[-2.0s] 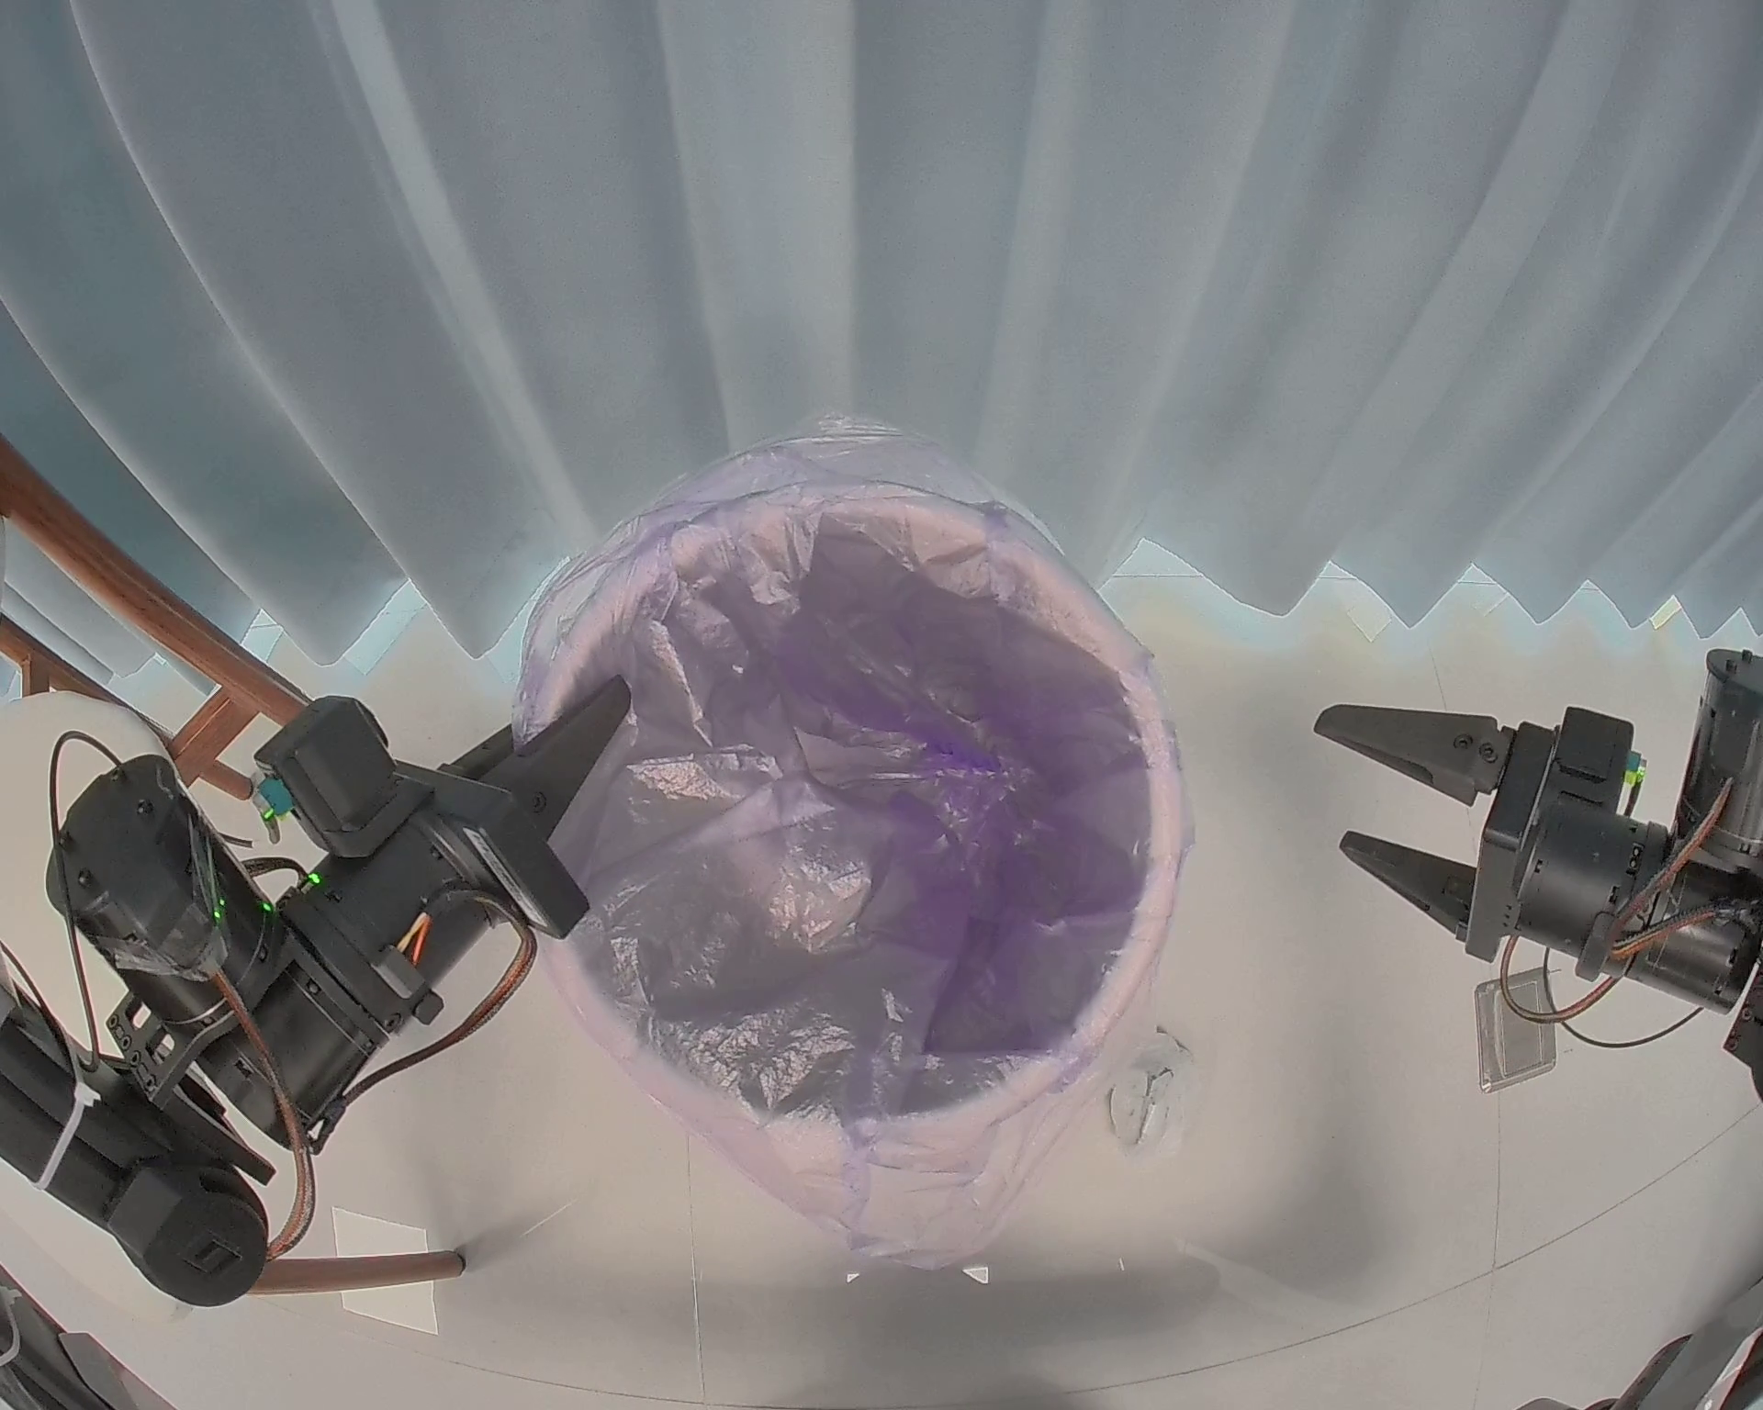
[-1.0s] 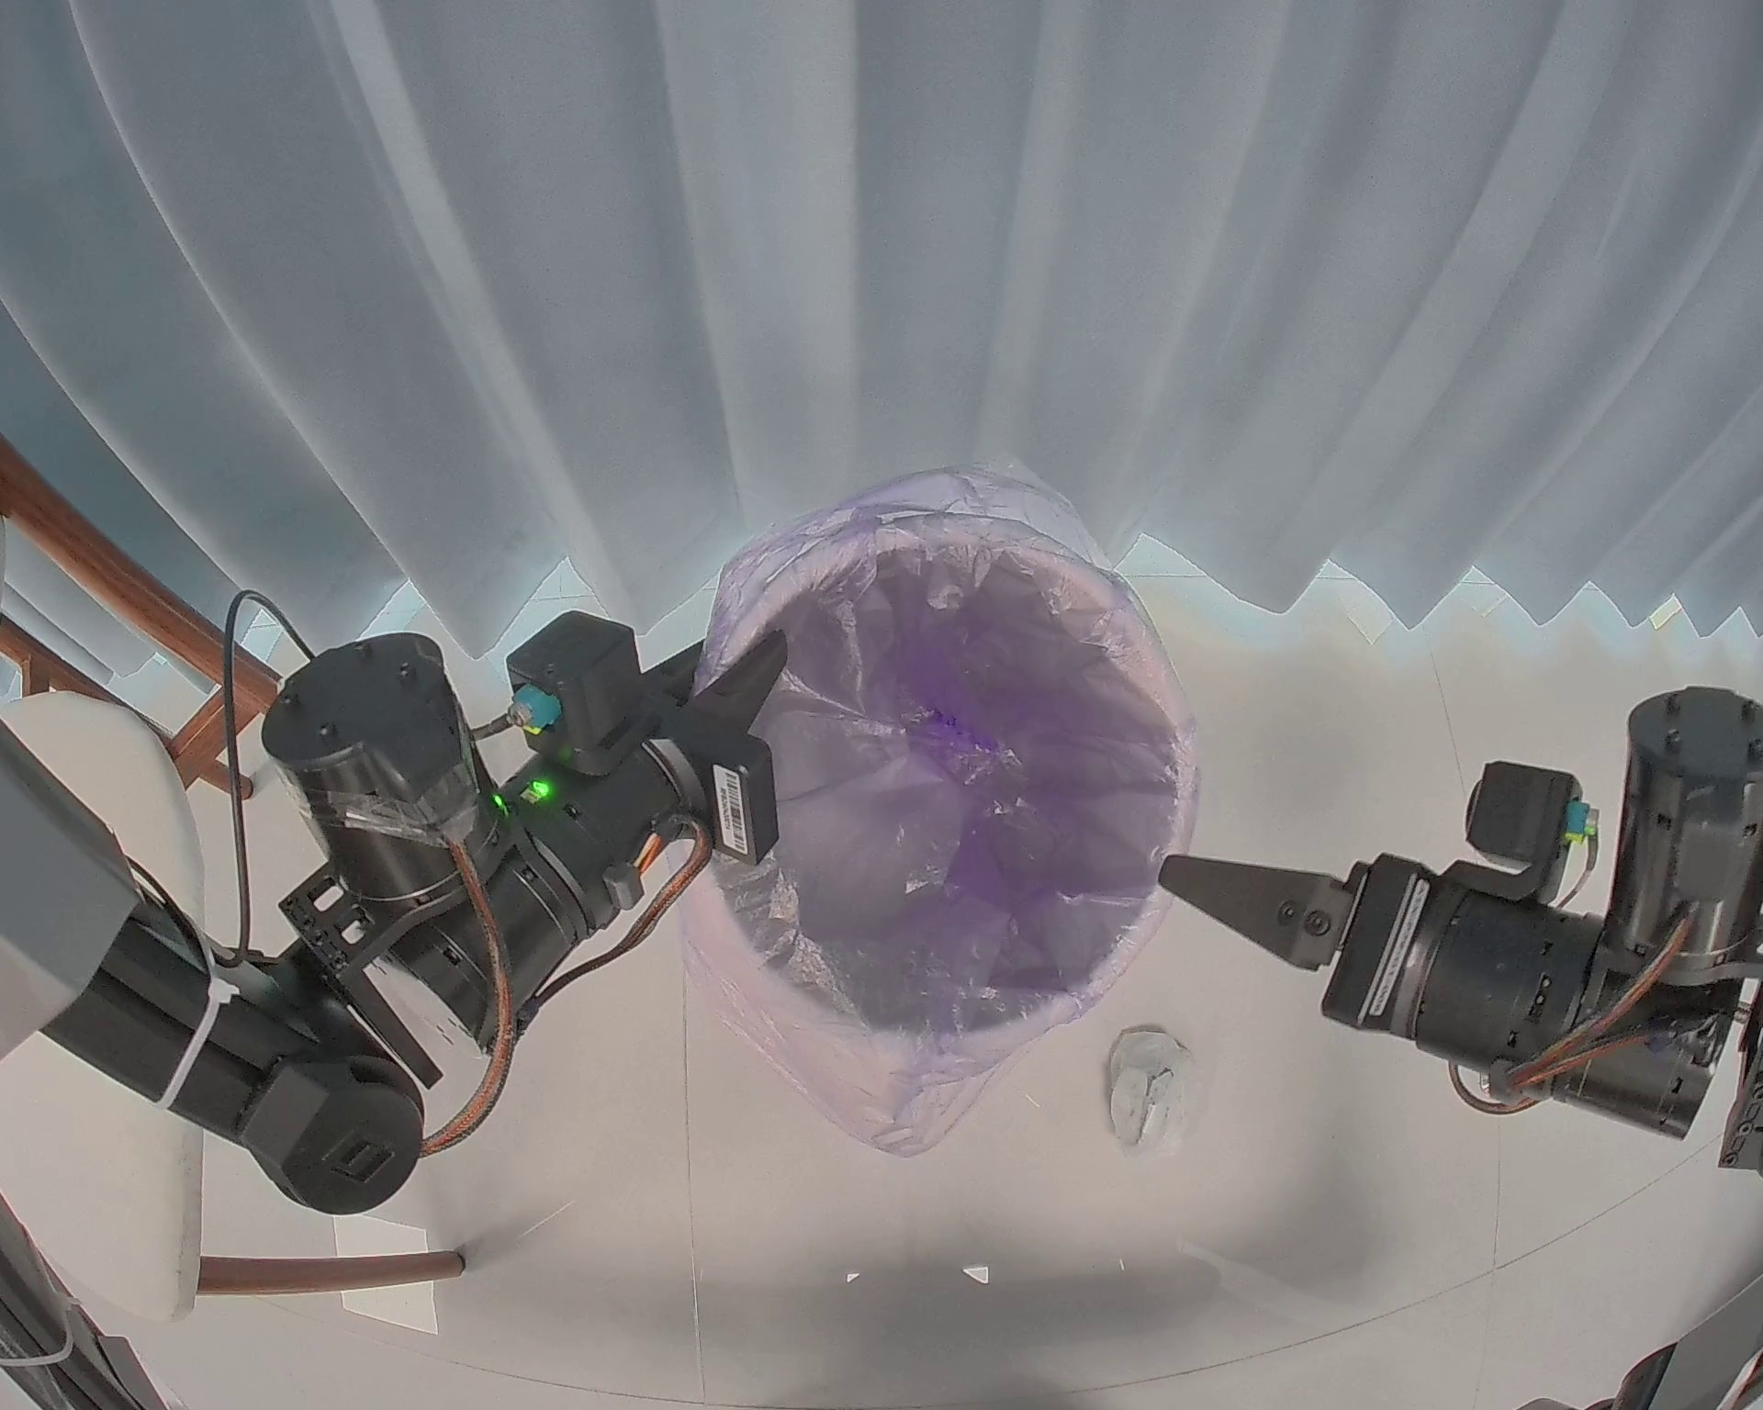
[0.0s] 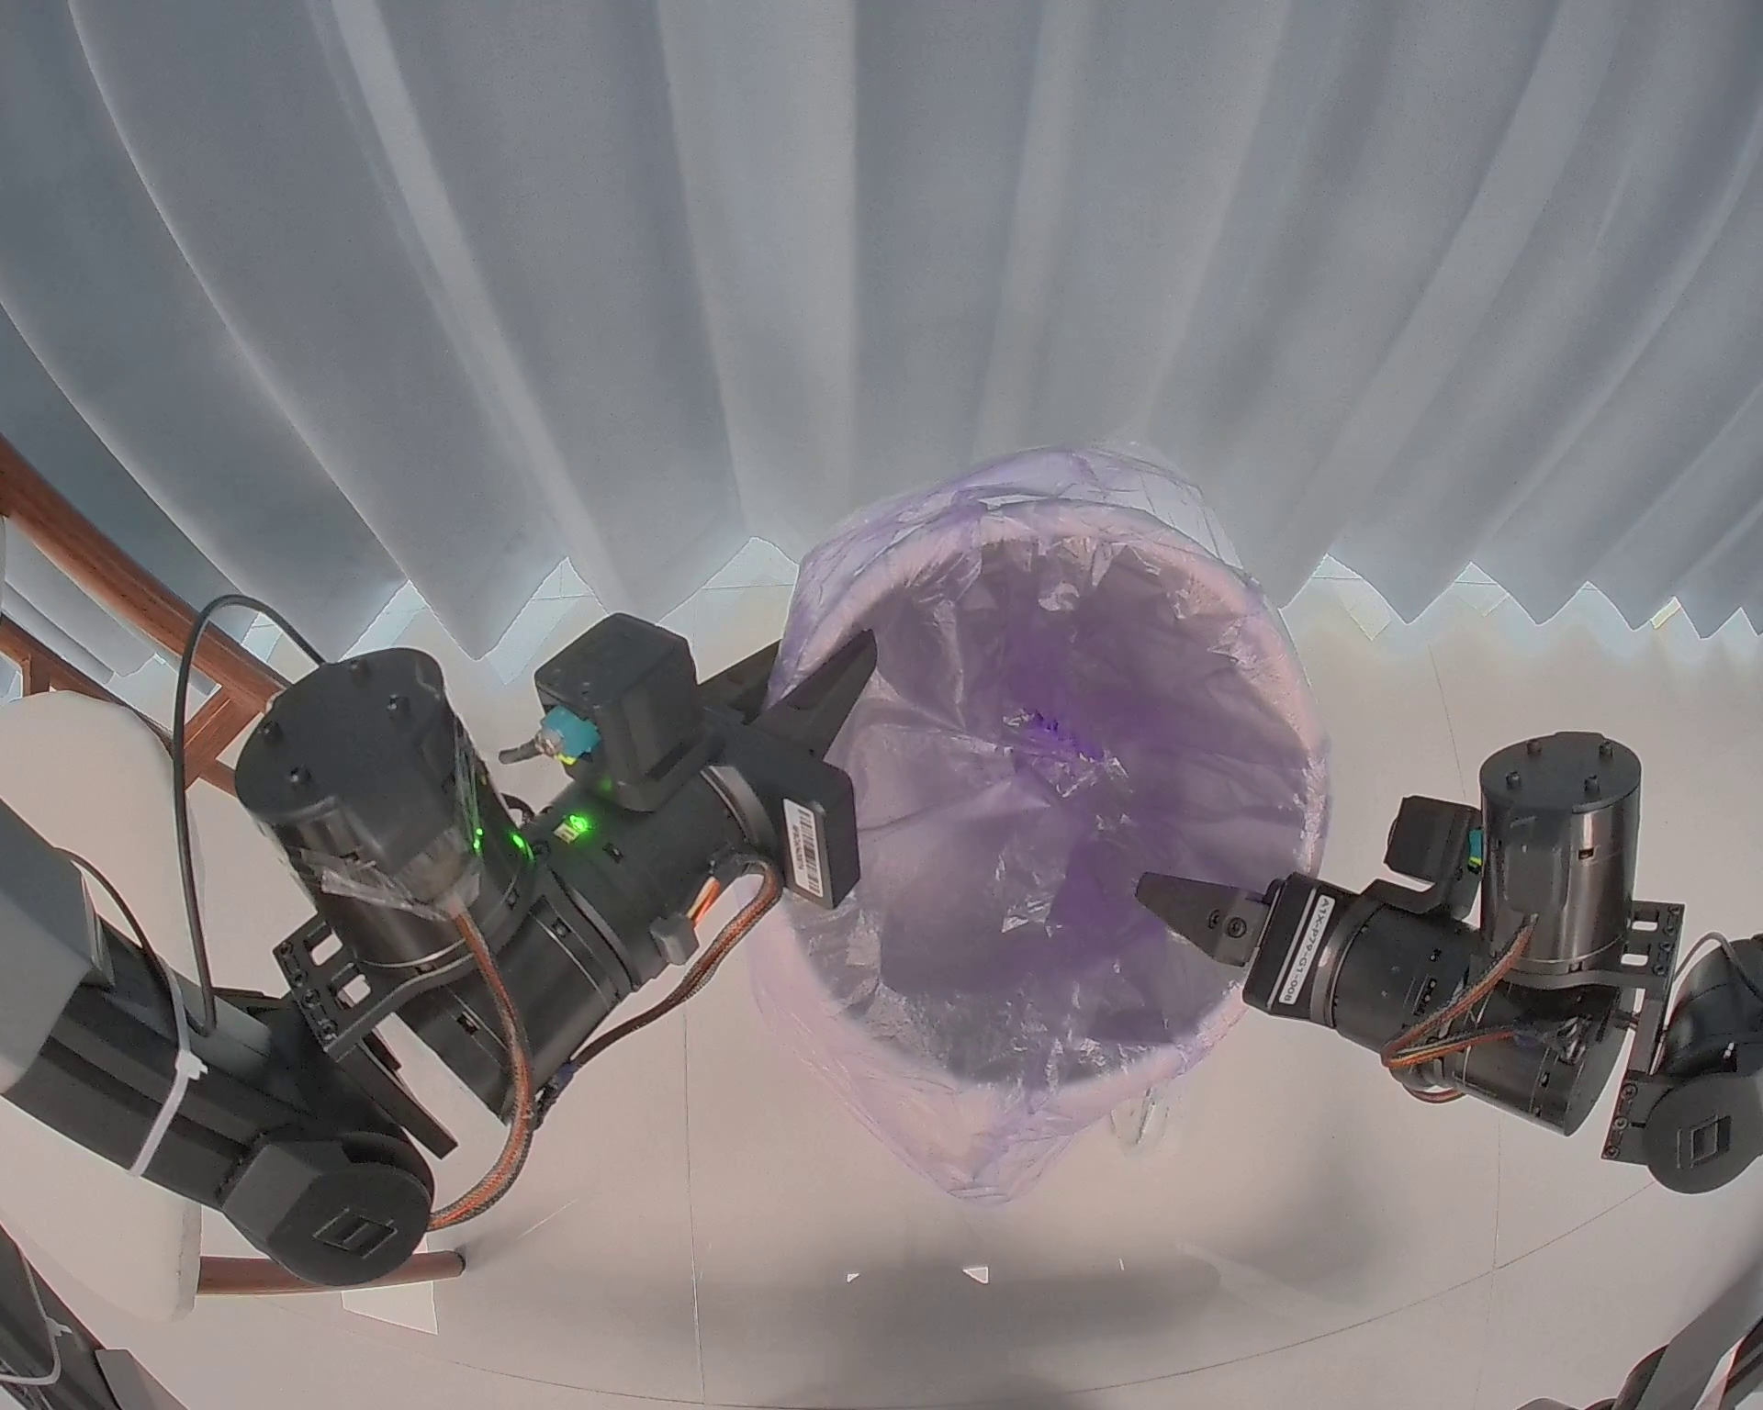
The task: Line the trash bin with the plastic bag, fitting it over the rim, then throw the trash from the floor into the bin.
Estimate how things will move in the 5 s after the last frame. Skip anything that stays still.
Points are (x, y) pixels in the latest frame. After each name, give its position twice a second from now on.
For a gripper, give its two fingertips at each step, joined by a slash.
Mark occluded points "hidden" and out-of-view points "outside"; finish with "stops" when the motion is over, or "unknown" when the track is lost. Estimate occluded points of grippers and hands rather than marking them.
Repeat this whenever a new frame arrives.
white round trash bin: (1047, 799) (1083, 823) (1085, 812) (1036, 891) (986, 969) (969, 966) (961, 944) (966, 910) (969, 924) (967, 975) (965, 1026)
purple plastic bag: (1041, 812) (1074, 834) (1077, 823) (1032, 916) (986, 1008) (972, 1001) (975, 969) (1023, 916) (1060, 918) (1038, 969) (1017, 1021)
robot's left gripper: (836, 632)/(863, 641) (882, 656)/(909, 667) (893, 636)/(922, 647) (818, 602)/(1016, 674) (791, 566)/(1018, 640) (740, 575)/(960, 620) (530, 504)/(700, 475) (463, 541)/(510, 427) (582, 647)/(523, 489) (616, 743)/(497, 553) (659, 815)/(522, 625)
robot's right gripper: (1151, 893)/(1279, 929) (1146, 913)/(1240, 938) (1181, 930)/(1203, 935) (1182, 932)/(1199, 937) (1178, 931)/(1194, 936) (1163, 939)/(1179, 945) (1166, 907)/(1180, 917) (1208, 844)/(1217, 857) (1246, 866)/(1252, 881) (1221, 937)/(1228, 948) (1207, 958)/(1215, 968)

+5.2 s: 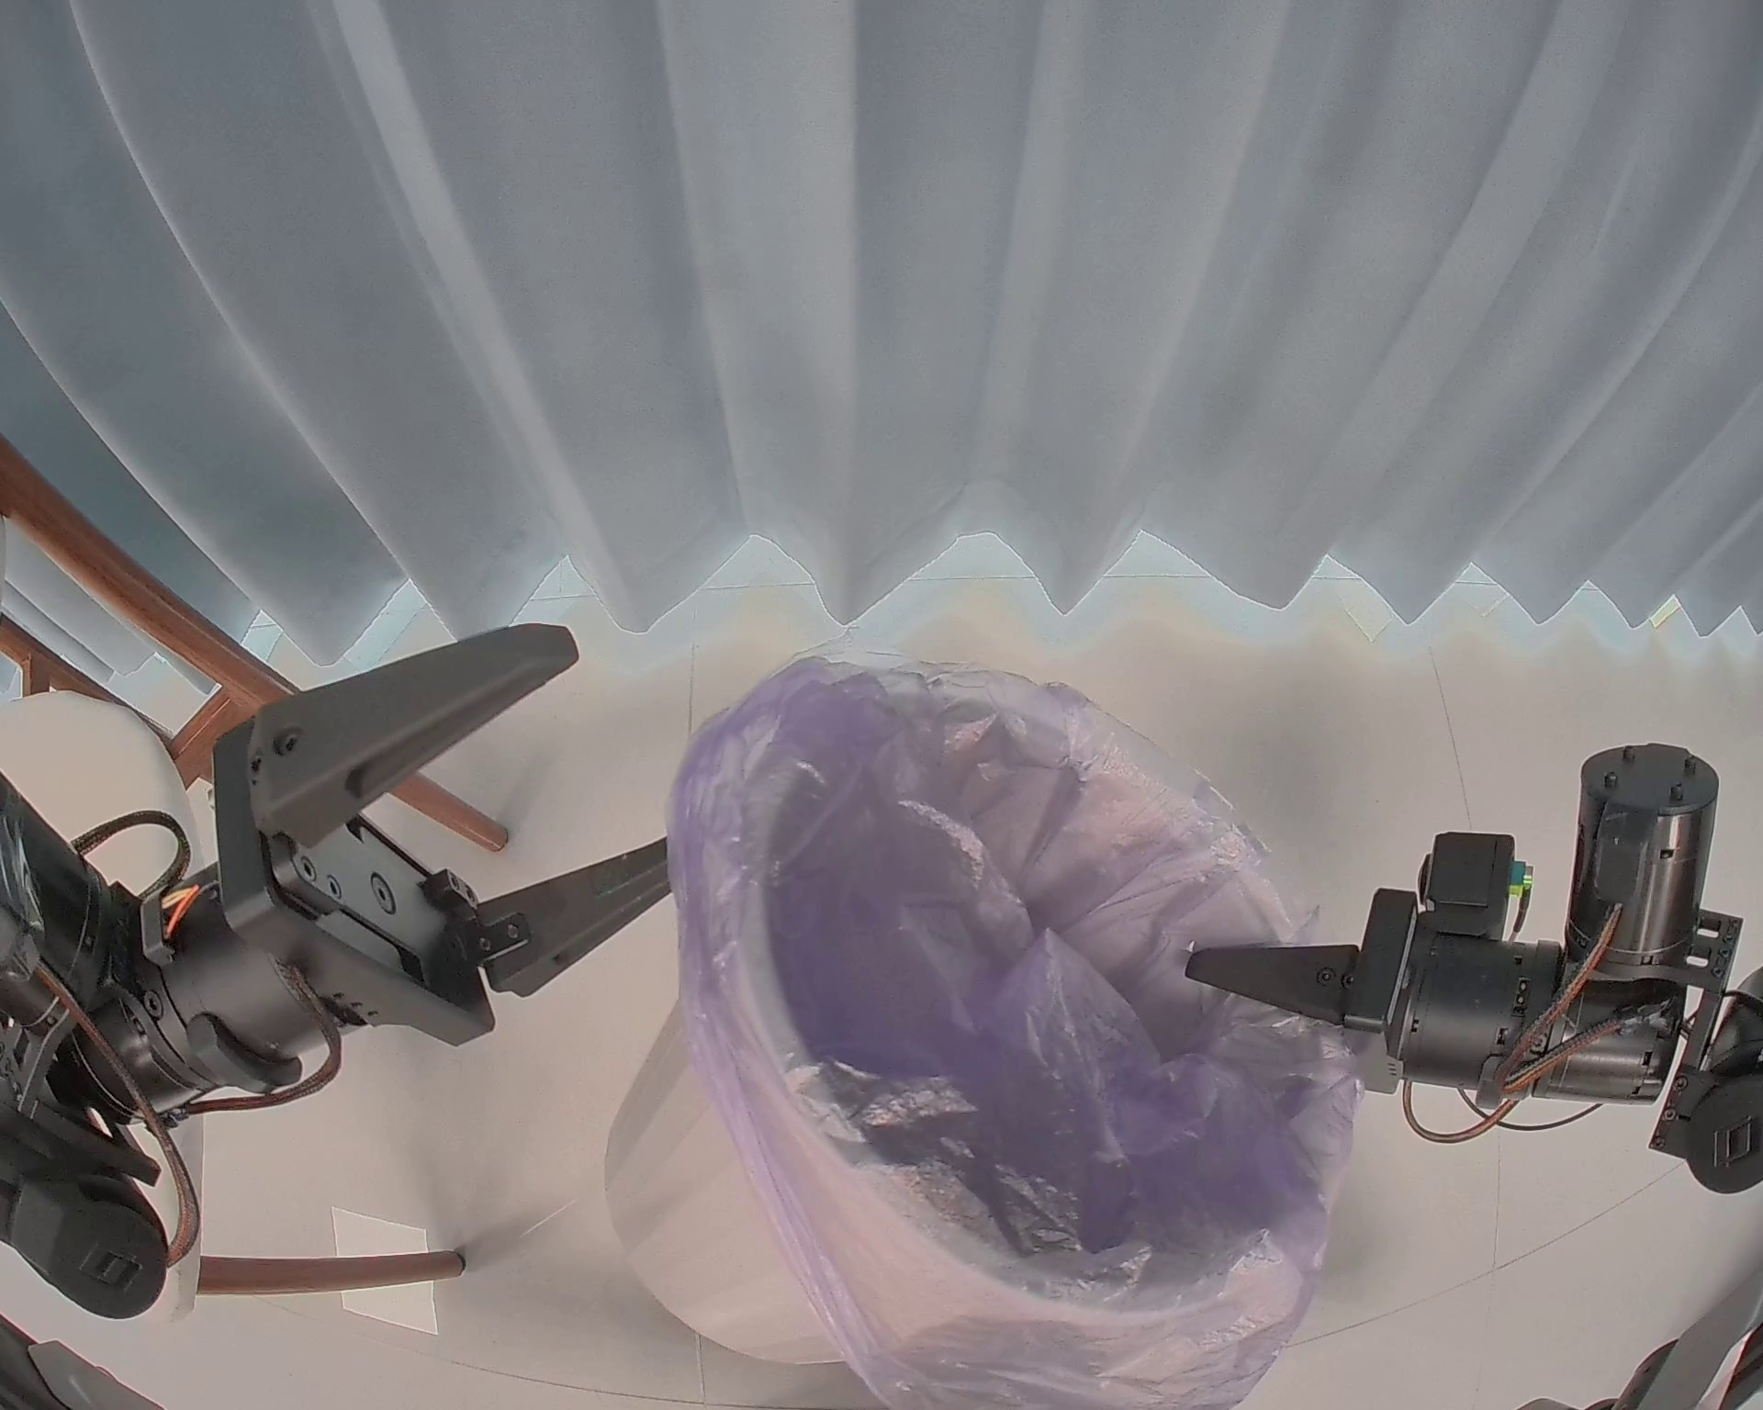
white round trash bin: (964, 1047) (957, 1060) (950, 1074) (941, 1063) (933, 1028) (951, 963) (992, 903) (1018, 877) (1025, 873) (1021, 877) (1013, 897)
purple plastic bag: (1008, 1041) (998, 1055) (988, 1068) (980, 1056) (980, 1022) (1005, 968) (1026, 917) (1023, 886) (1021, 880) (1015, 887) (1004, 910)
robot's left gripper: (681, 839)/(549, 652) (692, 844)/(564, 657) (696, 852)/(567, 663) (668, 817)/(641, 779) (659, 806)/(653, 798) (666, 814)/(661, 806) (631, 778)/(626, 770) (558, 723)/(554, 715) (587, 772)/(584, 766) (571, 805)/(483, 671) (261, 718)/outside
robot's right gripper: (1199, 973)/(1207, 983) (1187, 996)/(1195, 1005) (1177, 1014)/(1186, 1022) (1176, 1014)/(1184, 1023) (1178, 1009)/(1186, 1018) (1229, 922)/(1232, 936) (1271, 878)/(1272, 893) (1281, 869)/(1281, 885) (1286, 851)/(1287, 868) (1284, 857)/(1284, 874) (1270, 878)/(1272, 893)

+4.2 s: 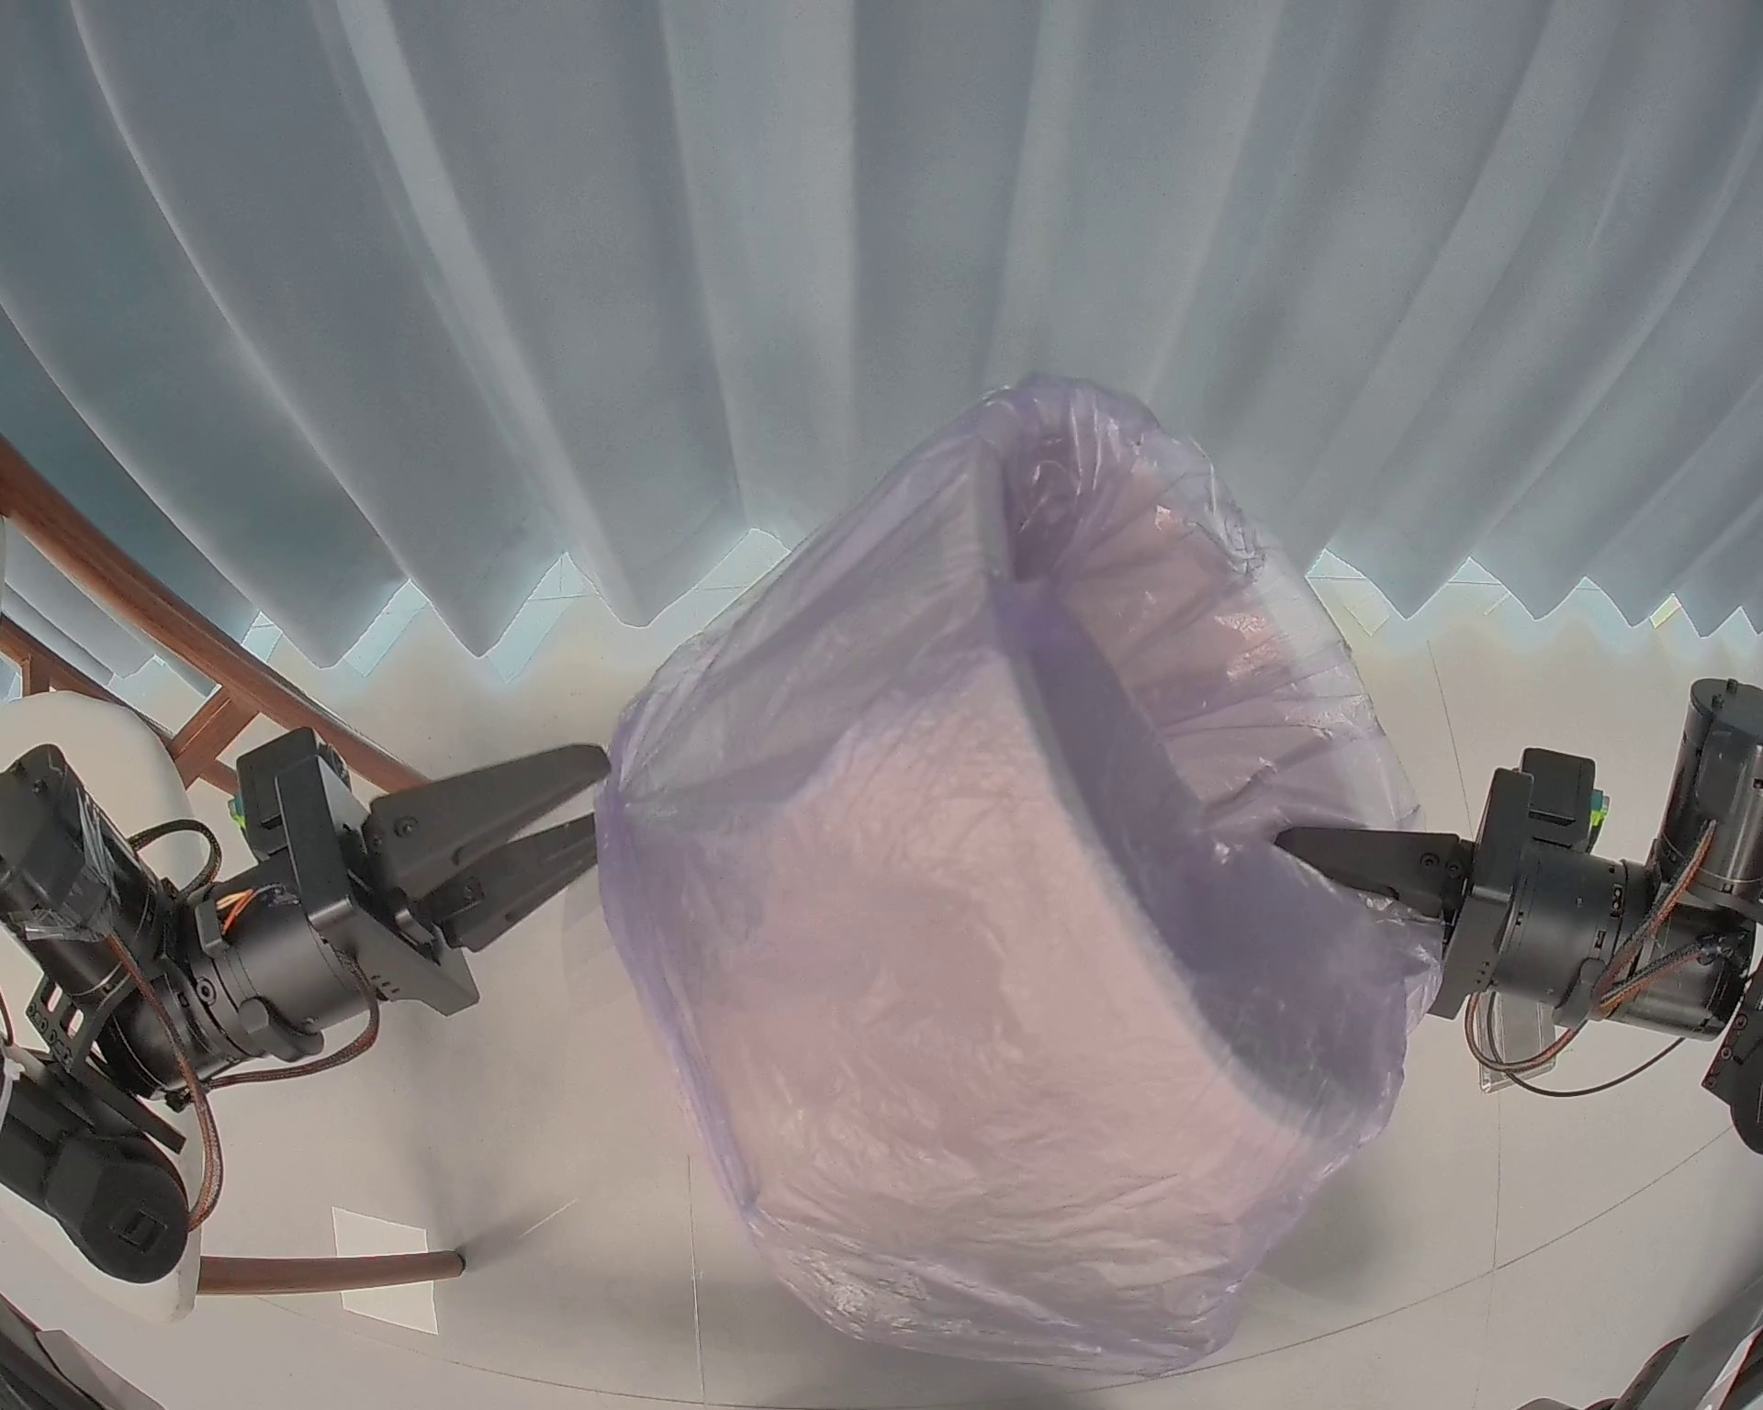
white round trash bin: (1025, 876) (1019, 878) (1008, 909) (977, 932) (951, 965) (929, 1004) (907, 1042) (882, 1062) stops
purple plastic bag: (1022, 887) (1011, 887) (1000, 925) (980, 941) (960, 971) (940, 1011) (920, 1050) (895, 1070) stops
robot's left gripper: (618, 818)/(593, 766) (439, 722)/(292, 594) (260, 735)/outside (583, 735)/(465, 505) (730, 816)/(793, 654) (621, 703)/(679, 555) (521, 688)/(538, 560) (516, 744)/(497, 658) (529, 776)/(507, 708) (534, 785)/(512, 724) (538, 796)/(475, 756)
robot's right gripper: (1285, 854)/(1286, 871) (1282, 860)/(1283, 876) (1260, 893)/(1262, 908) (1234, 911)/(1239, 924) (1209, 918)/(1220, 927) (1173, 951)/(1187, 957) (1074, 972)/(1090, 973) (1027, 1024)/(1043, 1025) (990, 1022)/(1069, 1030) (987, 1029)/(1097, 1045) (1035, 965)/(1143, 993)

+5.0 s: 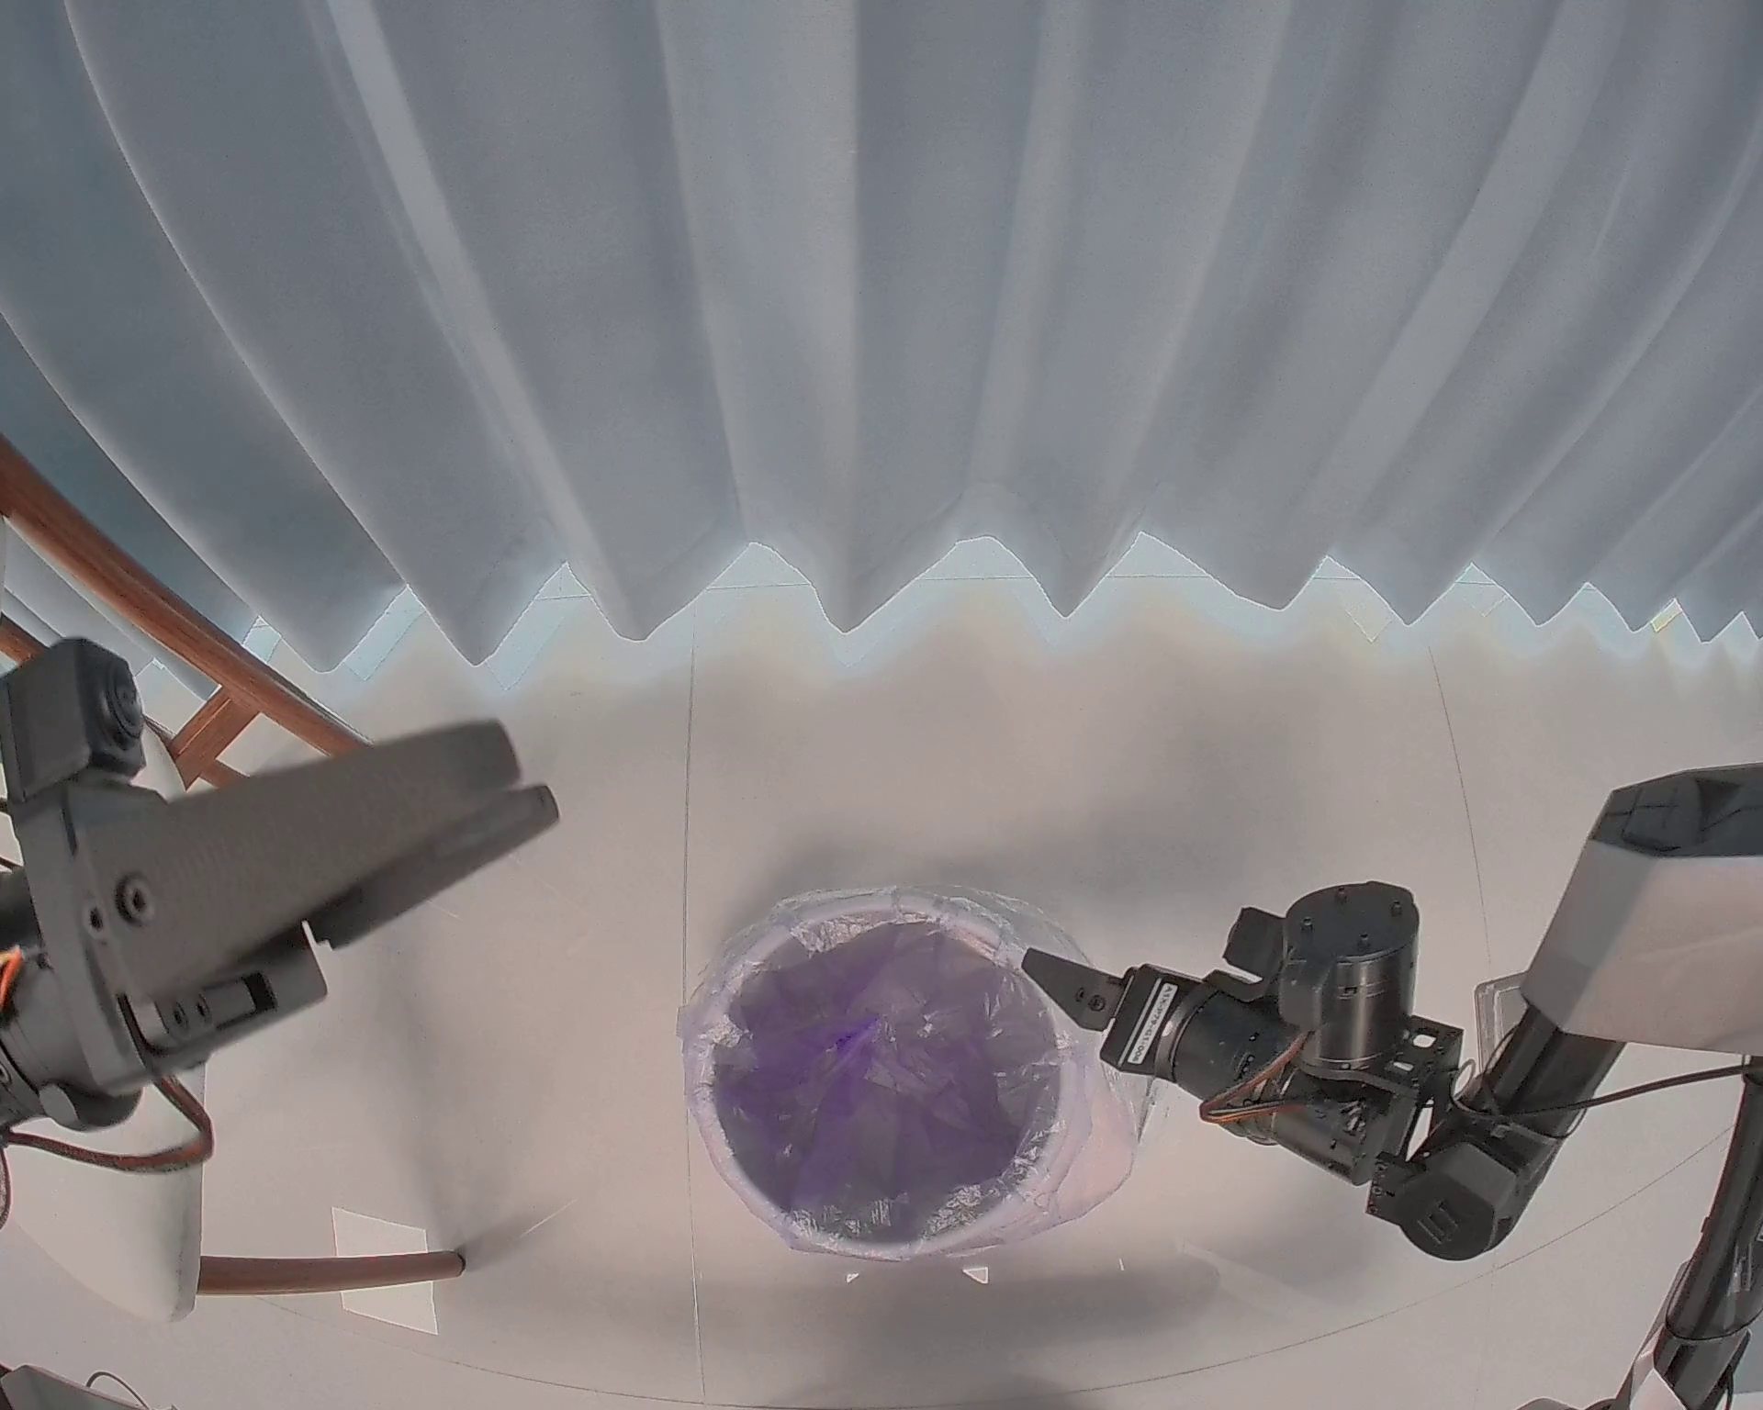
white round trash bin: (884, 1074) (884, 1027) (884, 928) (884, 828) (871, 751) (803, 758) (735, 766) (694, 779) (693, 799) (692, 819) (691, 830)
purple plastic bag: (898, 1074) (901, 1030) (900, 933) (899, 835) (884, 759) (817, 767) (749, 775) (708, 787) (707, 807) (705, 828) (705, 838)
crumpled white paper: (1143, 1088) (1146, 1055) (1145, 977) (1144, 899) (1132, 839) (1074, 845) (1016, 852) (980, 863) (979, 879) (978, 895) (979, 903)
robot's left gripper: (538, 796)/(475, 756) (476, 681)/(349, 525) (471, 680)/(342, 528) (467, 675)/(328, 519) (464, 659)/(327, 496) (423, 596)/(289, 413) (375, 559)/(230, 357) (353, 558)/(213, 380) (359, 574)/(234, 408) (366, 579)/(274, 423) (372, 594)/(280, 442)
robot's right gripper: (1035, 965)/(1143, 993) (1066, 946)/(1170, 981) (1077, 911)/(1179, 952) (1136, 831)/(1233, 882) (1182, 812)/(1288, 841) (1159, 832)/(1263, 861) (1099, 889)/(1203, 909) (1019, 906)/(1124, 920) (966, 905)/(1070, 919) (942, 911)/(1046, 923) (933, 924)/(1037, 935)

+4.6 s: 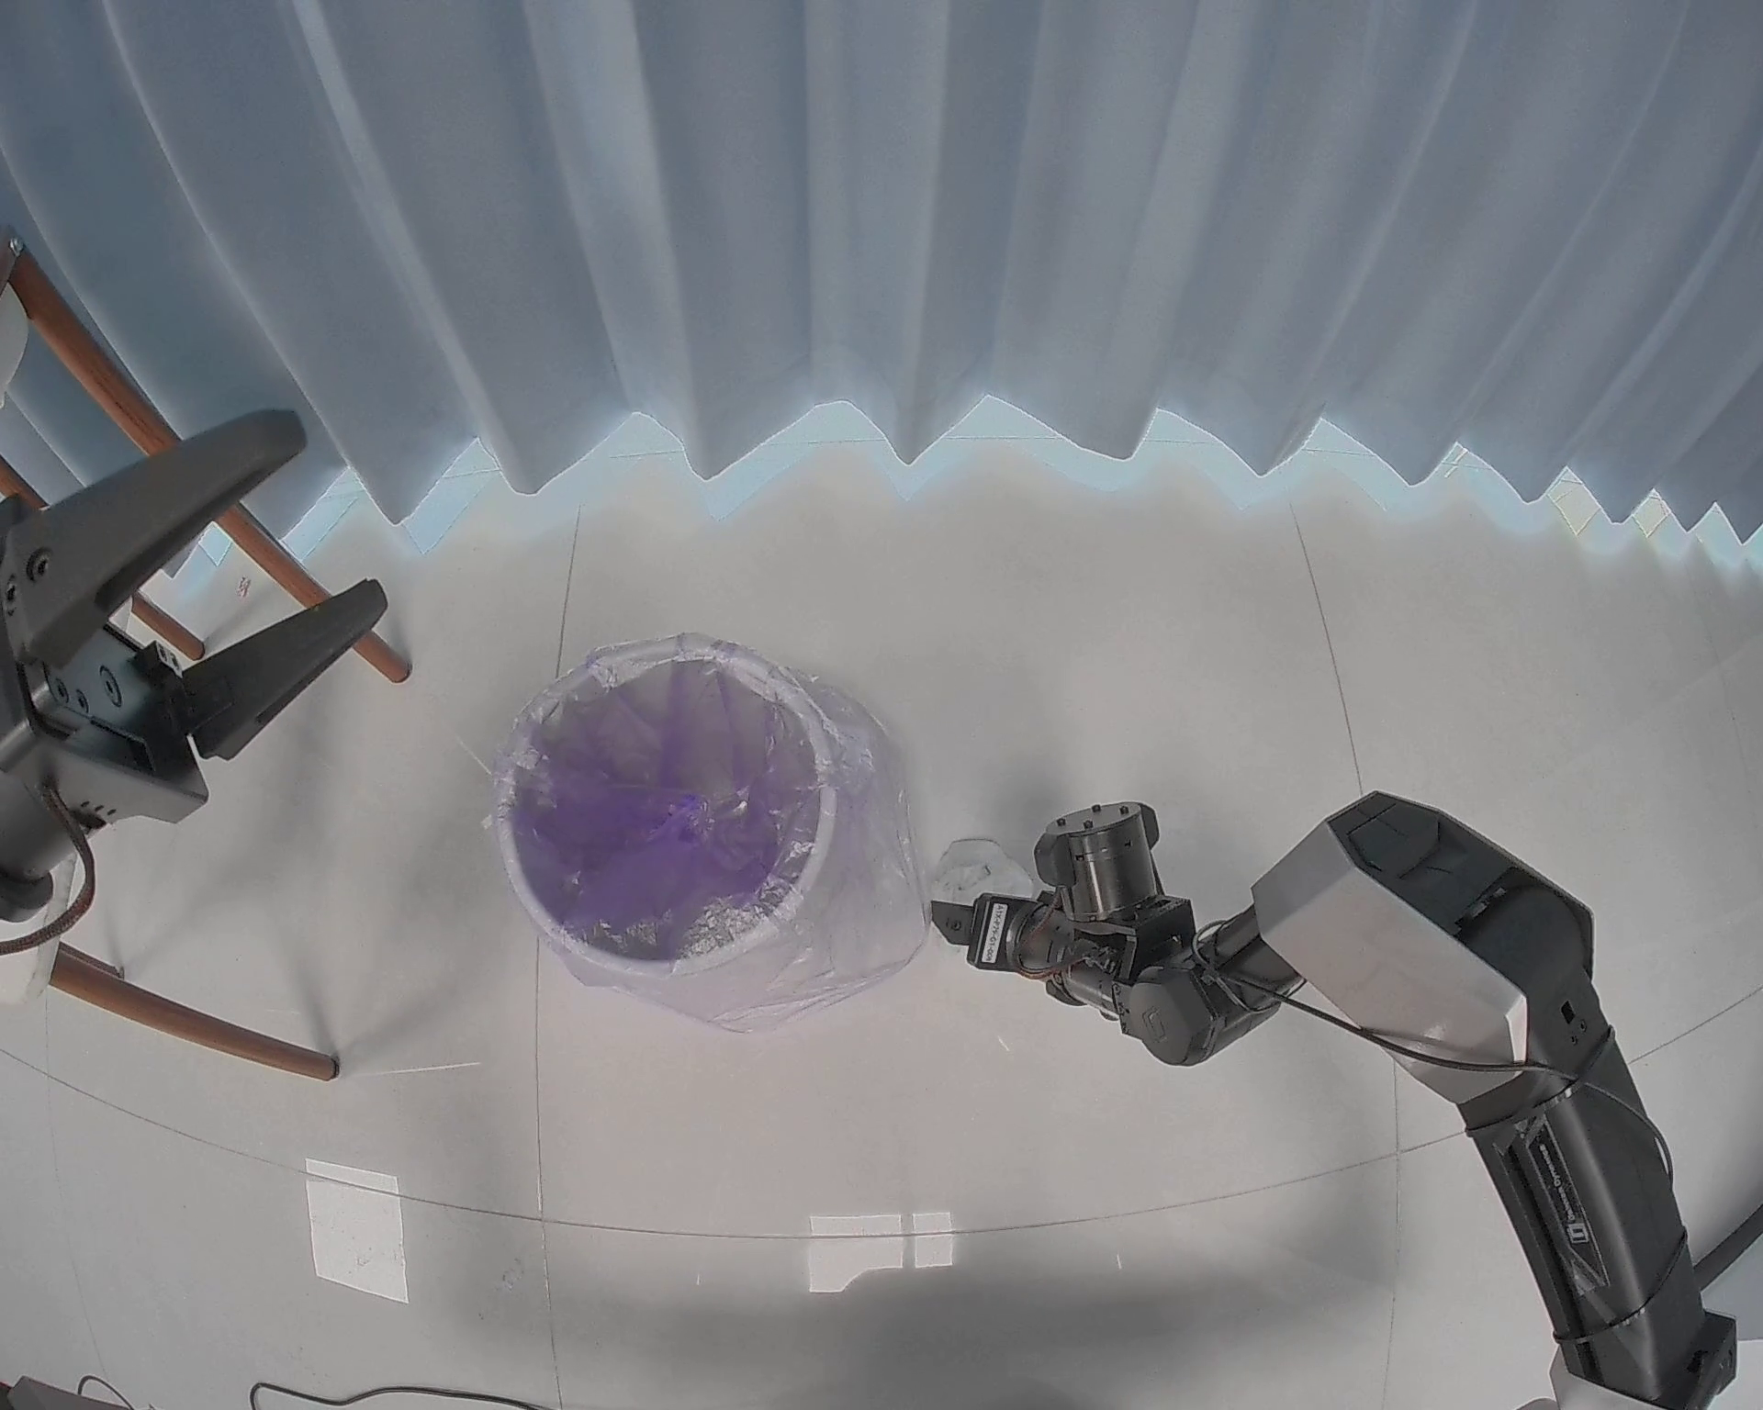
white round trash bin: (691, 823) (691, 831) (691, 840) (691, 843) (691, 843) (733, 843) (803, 843) (864, 846) (881, 859) stops
purple plastic bag: (705, 832) (705, 840) (705, 848) (705, 851) (705, 851) (747, 851) (815, 851) (874, 854) (890, 865) stops
crumpled white paper: (978, 898) (979, 905) (980, 911) (1004, 888) (1054, 822) (1032, 792) (962, 785) (902, 785) (888, 825) (895, 904) (895, 923)
robot's left gripper: (368, 586)/(277, 433) (373, 597)/(282, 446) (373, 599)/(281, 449) (370, 594)/(277, 443) (355, 579)/(248, 437) (326, 605)/(196, 489) (295, 596)/(137, 488) (295, 622)/(101, 552) (314, 689)/(107, 687) (322, 710)/(108, 720) (321, 709)/(106, 719)
robot's right gripper: (940, 912)/(1044, 924) (932, 929)/(1035, 939) (972, 933)/(985, 934) (1001, 939)/(1008, 941) (1081, 858)/(1089, 861) (1089, 797)/(1097, 800) (1009, 753)/(1017, 757) (938, 840)/(947, 842) (919, 846)/(927, 847) (886, 861)/(960, 870) (946, 701)/(1066, 735)

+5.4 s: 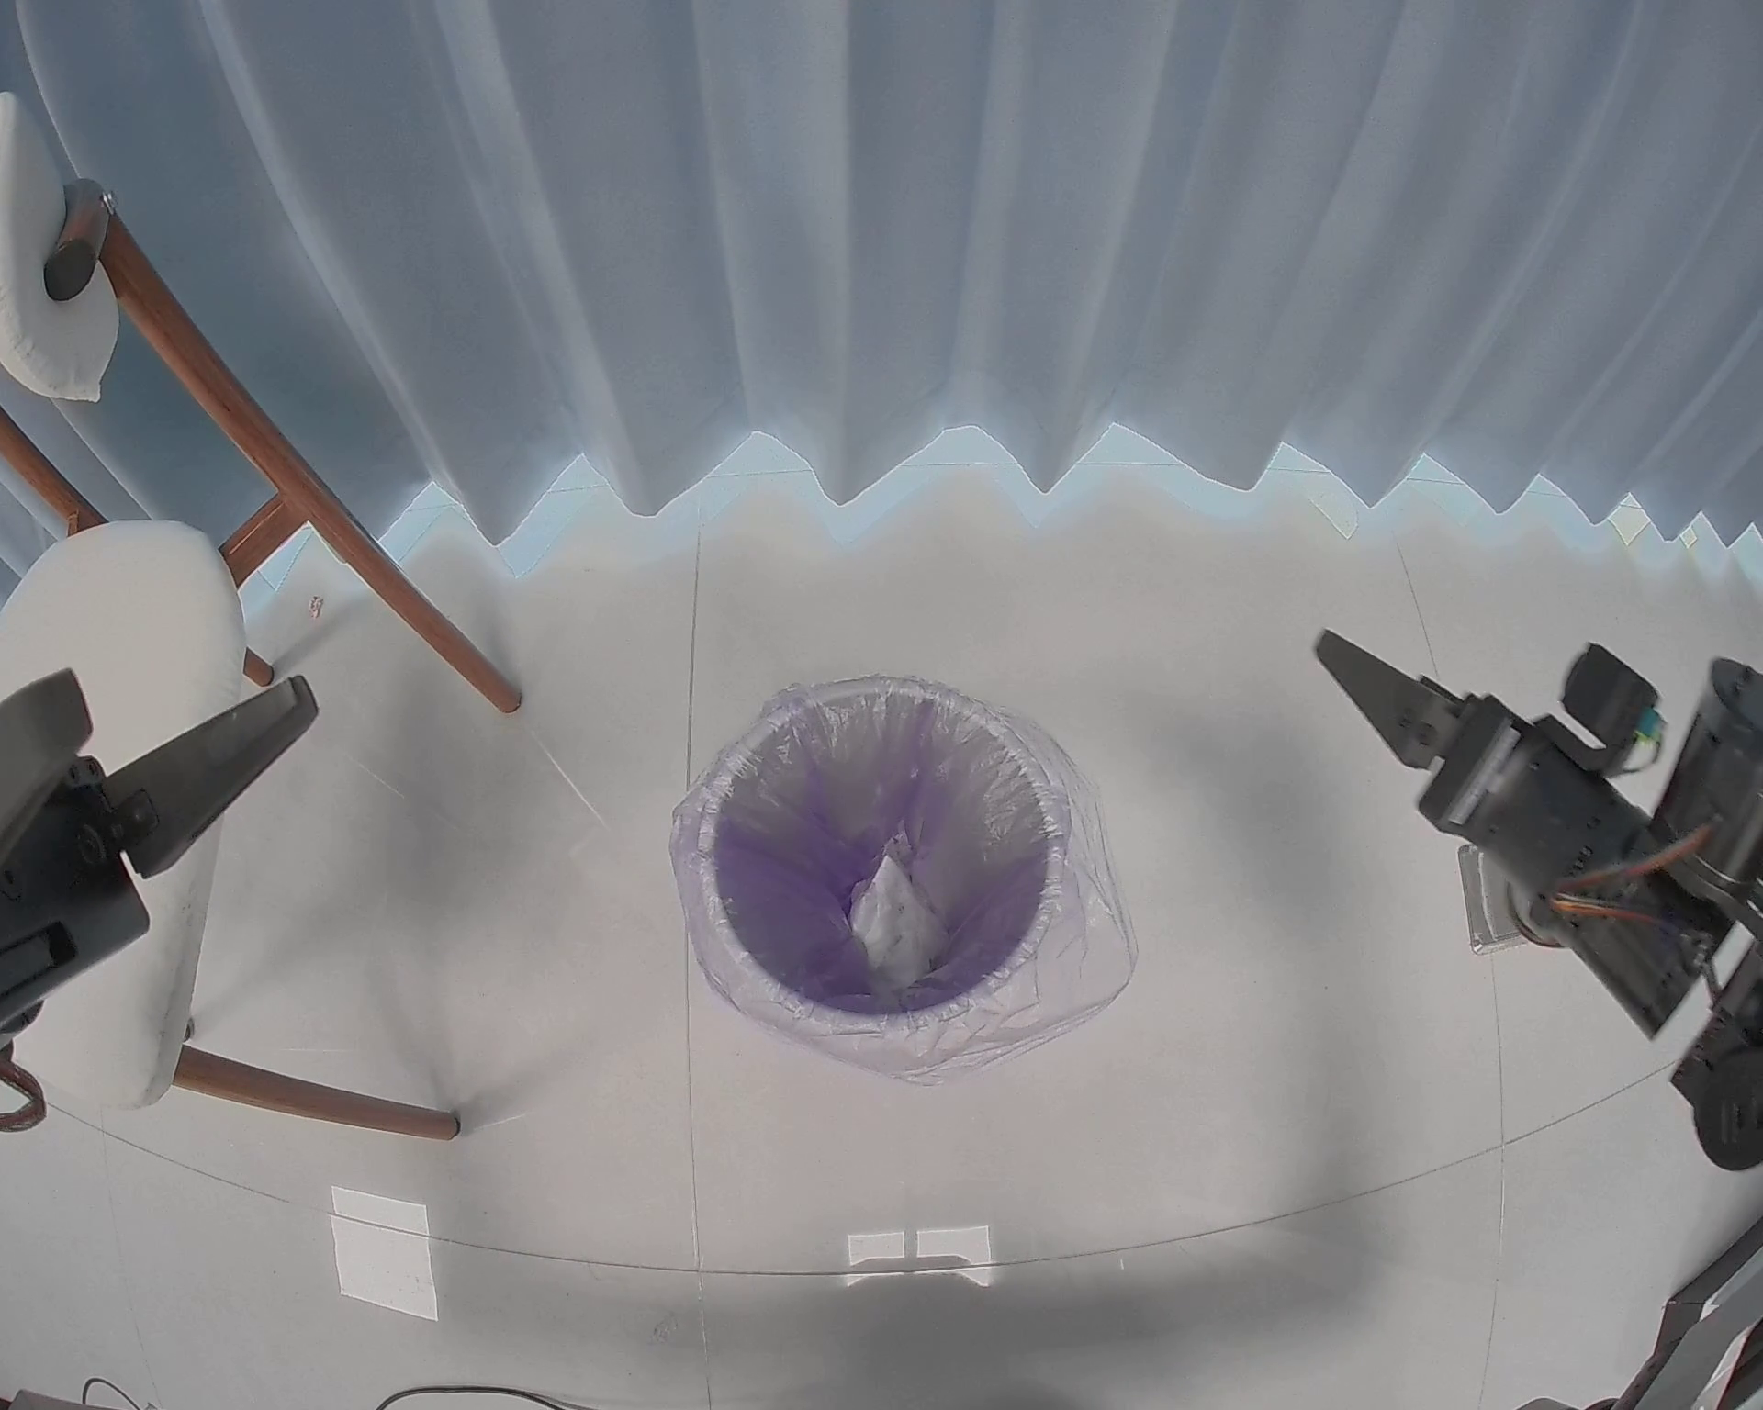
robot's left gripper: (286, 689)/(48, 709) (185, 745)/outside (96, 1020)/(22, 1234) (164, 1249)/outside (209, 1239)/(313, 1381) (86, 1173)/(196, 1227) (82, 1175)/(201, 1233) (106, 1180)/(235, 1263) (37, 1168)/(151, 1198) (52, 1166)/(175, 1221) (79, 1177)/(201, 1245)
robot's right gripper: (1331, 650)/(1422, 697) (1625, 812)/(1689, 832) (1720, 905)/outside (1694, 1110)/(1755, 1067) (1670, 1175)/(1745, 1111) (1694, 1146)/outside (1706, 1134)/outside (1672, 1168)/outside (1717, 1126)/outside (1708, 1134)/outside (1669, 1170)/(1761, 1117)

